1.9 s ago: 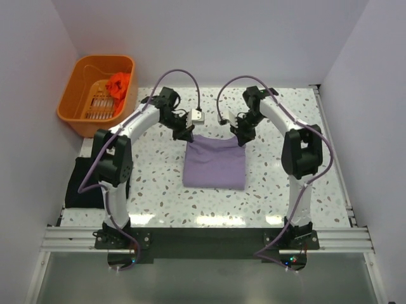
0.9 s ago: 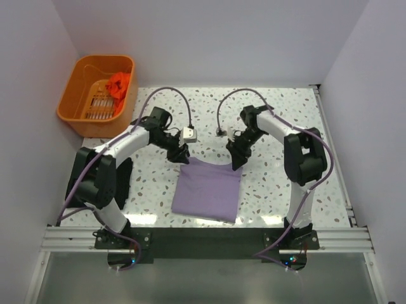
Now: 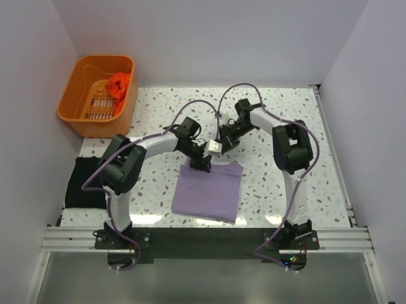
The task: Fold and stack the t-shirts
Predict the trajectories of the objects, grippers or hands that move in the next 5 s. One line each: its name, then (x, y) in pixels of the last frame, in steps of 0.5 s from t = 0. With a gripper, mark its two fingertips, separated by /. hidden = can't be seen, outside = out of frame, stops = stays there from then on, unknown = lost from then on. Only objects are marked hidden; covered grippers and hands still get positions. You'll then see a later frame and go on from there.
folded purple t-shirt: (207, 191) (207, 192) (208, 190) (210, 187) (212, 186) (213, 185) (213, 184) (213, 184) (214, 184) (216, 177) (219, 167)
robot's left gripper: (211, 169)/(210, 171) (210, 172)/(210, 172) (212, 165)/(212, 165) (216, 154)/(216, 154) (214, 145)/(215, 153) (196, 144)/(197, 155) (198, 144)/(199, 152) (199, 148)/(200, 155) (199, 152)/(199, 152) (198, 149)/(198, 149) (194, 143)/(194, 143)
robot's right gripper: (217, 155)/(217, 155) (211, 165)/(211, 165) (211, 173)/(212, 173) (212, 175)/(213, 175) (217, 174)/(217, 174) (228, 147)/(230, 143) (242, 159)/(246, 155) (242, 171)/(246, 169) (244, 166)/(244, 166) (256, 165)/(256, 165) (250, 146)/(250, 146)

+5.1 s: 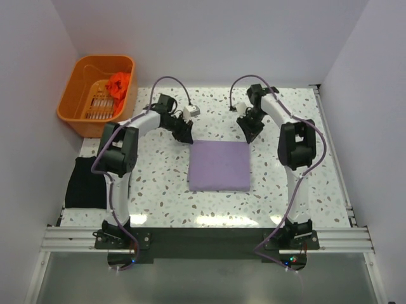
folded purple t-shirt: (219, 166) (219, 166) (219, 166) (219, 166) (216, 162) (216, 164) (216, 164) (216, 164) (220, 161) (224, 157) (224, 156)
robot's left gripper: (192, 140)/(193, 142) (192, 167)/(195, 173) (185, 184)/(190, 188) (191, 187)/(192, 188) (184, 178)/(184, 178) (182, 183)/(183, 184) (194, 162)/(196, 165) (193, 174)/(195, 174) (206, 139)/(208, 139) (191, 136)/(194, 136) (162, 142)/(173, 142)
robot's right gripper: (249, 143)/(250, 141) (252, 173)/(256, 170) (248, 188)/(254, 186) (248, 188)/(248, 188) (250, 181)/(250, 181) (249, 190)/(252, 188) (237, 169)/(239, 168) (238, 178)/(239, 178) (229, 146)/(230, 146) (231, 132)/(235, 131) (204, 173)/(207, 165)

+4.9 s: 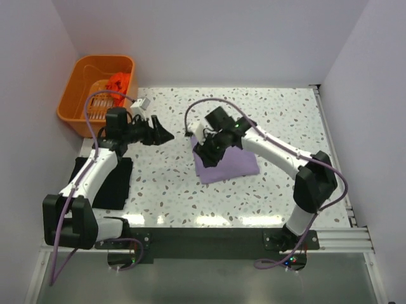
folded purple t-shirt: (225, 156) (224, 155) (223, 156) (221, 158) (217, 162) (212, 166) (187, 163) (173, 160) (157, 162) (134, 171) (124, 164)
robot's left gripper: (164, 136)/(174, 137) (156, 159)/(168, 155) (162, 171)/(172, 164) (179, 170)/(188, 160) (192, 168)/(198, 159) (196, 172)/(198, 170) (176, 165)/(176, 165) (160, 161)/(161, 161) (144, 160)/(144, 160) (122, 168)/(123, 168) (116, 162)/(116, 162)
robot's right gripper: (206, 165)/(209, 158) (203, 188)/(206, 179) (204, 181)/(204, 181) (200, 174)/(200, 174) (194, 174)/(194, 173) (189, 178)/(189, 177) (194, 179)/(201, 164) (206, 170)/(215, 152) (214, 175)/(222, 156) (216, 177)/(224, 158) (217, 178)/(224, 159)

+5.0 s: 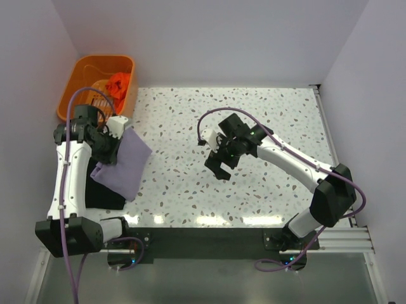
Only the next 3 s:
folded purple t-shirt: (123, 163) (119, 160) (107, 169) (104, 172) (97, 175) stops
robot's left gripper: (116, 162)/(116, 162) (109, 160)/(110, 160) (94, 167)/(94, 167) (82, 173)/(85, 174) (54, 150)/(79, 156) (120, 100)/(140, 113) (172, 132)/(187, 144)
robot's right gripper: (217, 178)/(224, 159) (218, 178)/(225, 159) (218, 179)/(225, 159) (219, 180)/(226, 161) (221, 177)/(228, 158) (240, 143)/(256, 132) (255, 152)/(273, 145)

